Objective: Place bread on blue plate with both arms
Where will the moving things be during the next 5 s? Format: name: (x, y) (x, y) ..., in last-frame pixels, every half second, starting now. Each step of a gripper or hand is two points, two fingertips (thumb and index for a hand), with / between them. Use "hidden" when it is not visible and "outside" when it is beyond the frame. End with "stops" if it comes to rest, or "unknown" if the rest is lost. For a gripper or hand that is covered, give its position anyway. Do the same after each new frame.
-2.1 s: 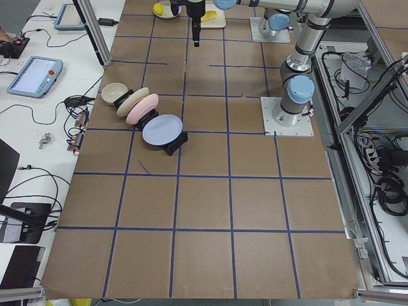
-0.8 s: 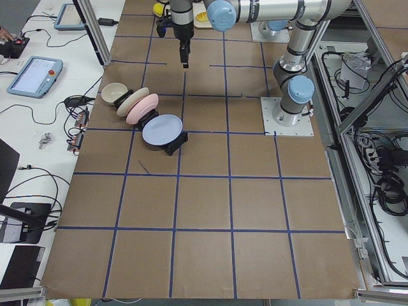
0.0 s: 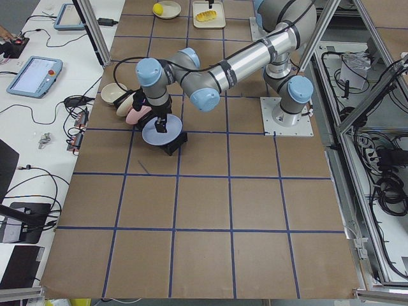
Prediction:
blue plate: (162, 129) (162, 129) (162, 129) (162, 129) hidden hidden hidden hidden hidden (187, 67) (187, 60)
yellow bread: (206, 16) (206, 16) (206, 16) (206, 16) (207, 15) hidden hidden hidden hidden (212, 1) (212, 2)
hand on the left: (10, 39)/(16, 37) (10, 39)/(16, 37) (10, 39)/(16, 37) (10, 39)/(16, 37) (10, 39)/(16, 37) (8, 38)/(13, 35) (7, 38)/(12, 35) (7, 38)/(12, 35) (7, 38)/(12, 35) (6, 40)/(11, 37) (4, 44)/(9, 41)
robot's left gripper: (163, 138)/(167, 120) (154, 154)/(158, 136) (155, 153)/(160, 137) (157, 152)/(161, 137) (159, 144)/(160, 141) (157, 142)/(157, 140) (159, 141)/(159, 139) (168, 125)/(168, 123) (177, 95)/(177, 93) (178, 73)/(178, 72) (179, 67)/(180, 66)
robot's right gripper: (211, 11)/(207, 4) (207, 15)/(204, 8) (206, 19)/(203, 12) (206, 20)/(204, 14) (205, 13)/(204, 11) outside outside outside outside outside (209, 2)/(209, 1)

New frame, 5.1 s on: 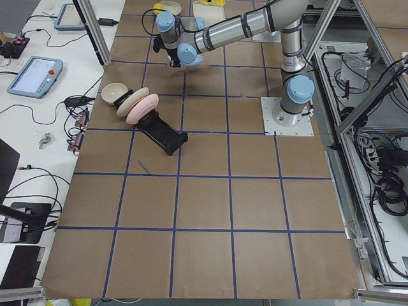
yellow bread: (212, 2) (209, 9) (204, 18) (196, 29) (188, 41) (183, 50) (183, 54) (183, 56) stops
robot's left gripper: (180, 66)/(180, 65) (179, 66)/(180, 65) (175, 66)/(177, 60) (177, 63)/(182, 51) (186, 55)/(190, 43) stops
robot's right gripper: (210, 3)/(209, 2) (207, 11)/(207, 10) (202, 23)/(202, 22) (197, 35)/(196, 34) (185, 46)/(185, 45) (181, 52)/(181, 51) (182, 56)/(182, 55) (184, 59)/(182, 53) (182, 53)/(179, 43) (167, 30)/(163, 18) (153, 14)/(151, 1)

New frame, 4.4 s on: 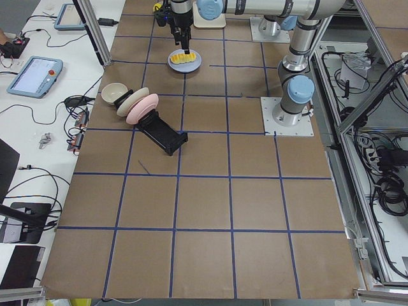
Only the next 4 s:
robot's right gripper: (168, 32)/(164, 20) (155, 16)/(152, 4) outside outside outside outside stops

